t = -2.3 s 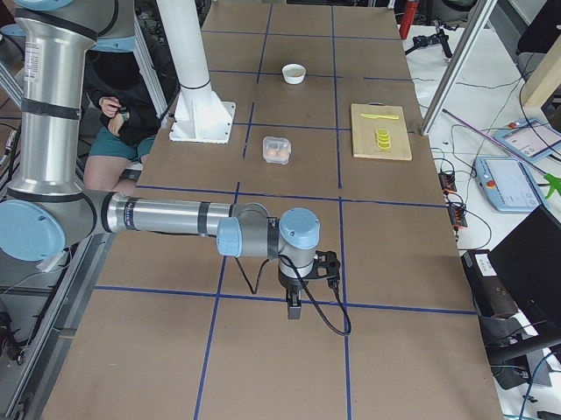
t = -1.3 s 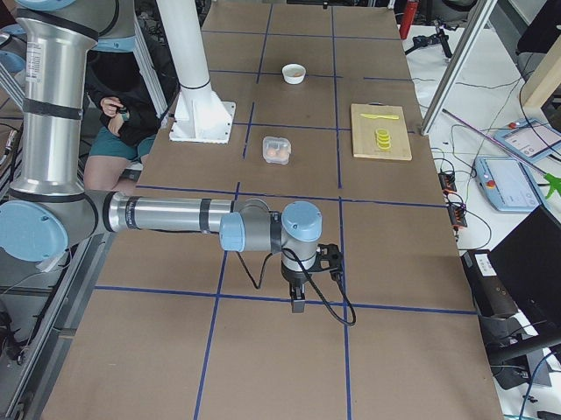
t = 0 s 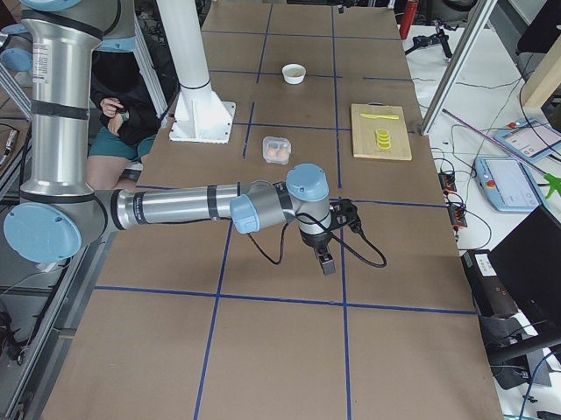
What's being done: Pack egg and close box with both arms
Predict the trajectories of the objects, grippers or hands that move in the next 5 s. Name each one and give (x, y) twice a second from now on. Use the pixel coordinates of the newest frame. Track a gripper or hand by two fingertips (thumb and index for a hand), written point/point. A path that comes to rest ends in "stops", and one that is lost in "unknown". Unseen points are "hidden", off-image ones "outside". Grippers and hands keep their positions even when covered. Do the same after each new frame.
robot's left gripper: (345, 11)/(338, 16) (343, 19)/(334, 23) (325, 42)/(321, 45) (301, 57)/(302, 62) (294, 68)/(297, 73) (294, 71)/(296, 76) (292, 73)/(294, 78) stops

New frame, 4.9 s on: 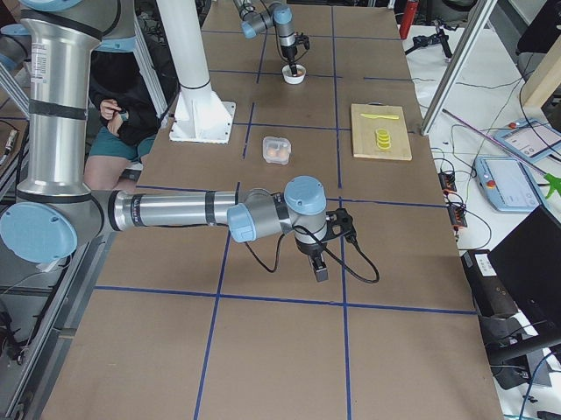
brown egg: (295, 75) (296, 75) (297, 74) (297, 74) (301, 69) (305, 67) (304, 81) (303, 95) (293, 116) (286, 129) (282, 134)
robot's left gripper: (291, 76)/(293, 82) (293, 75)/(294, 81) (294, 74)/(295, 80) (294, 75)/(295, 80) (295, 72)/(296, 76) (303, 65)/(301, 69) (312, 69)/(306, 72) (310, 89)/(302, 91) (294, 120)/(285, 123) (288, 135)/(280, 138) (286, 137)/(278, 140)

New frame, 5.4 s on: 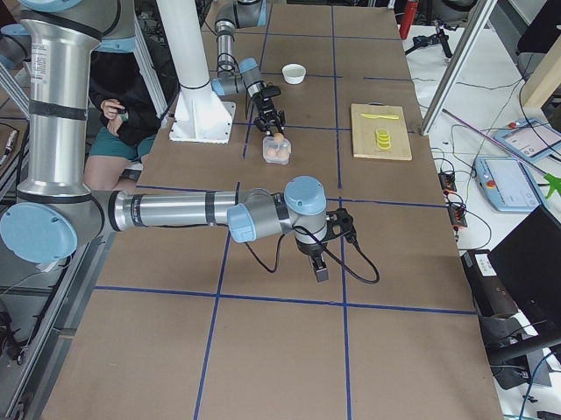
robot's left gripper: (280, 138)/(271, 141) (281, 134)/(264, 139) (280, 128)/(261, 132) (300, 110)/(283, 114) (326, 68)/(314, 76) (344, 21)/(334, 32) outside/(337, 5) outside/(322, 0) outside/(317, 1) outside outside
robot's right gripper: (310, 249)/(320, 276) (310, 249)/(320, 276) (310, 249)/(320, 276) (310, 249)/(320, 276) (309, 249)/(319, 277) (309, 250)/(319, 277) (309, 249)/(319, 277) (310, 249)/(319, 276) (314, 228)/(322, 255) (309, 205)/(312, 217) (297, 183)/(297, 183)

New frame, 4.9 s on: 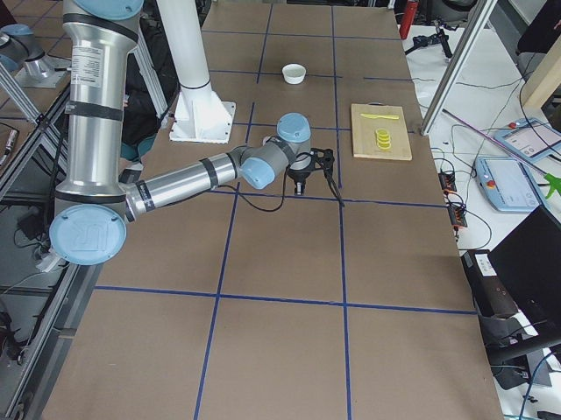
hand on the right: outside outside (106, 140)/(107, 147) (102, 150)/(104, 157) (99, 160)/(100, 167) outside outside outside (97, 161)/(99, 169) stops
robot's right gripper: (300, 191)/(300, 191) (290, 160)/(290, 160) (282, 148)/(282, 148) (282, 147)/(282, 147) (291, 147)/(290, 158) (306, 171)/(308, 191) (308, 223)/(316, 245) (287, 264)/(292, 292) (287, 266)/(291, 294) (289, 261)/(292, 289) (290, 261)/(293, 289)

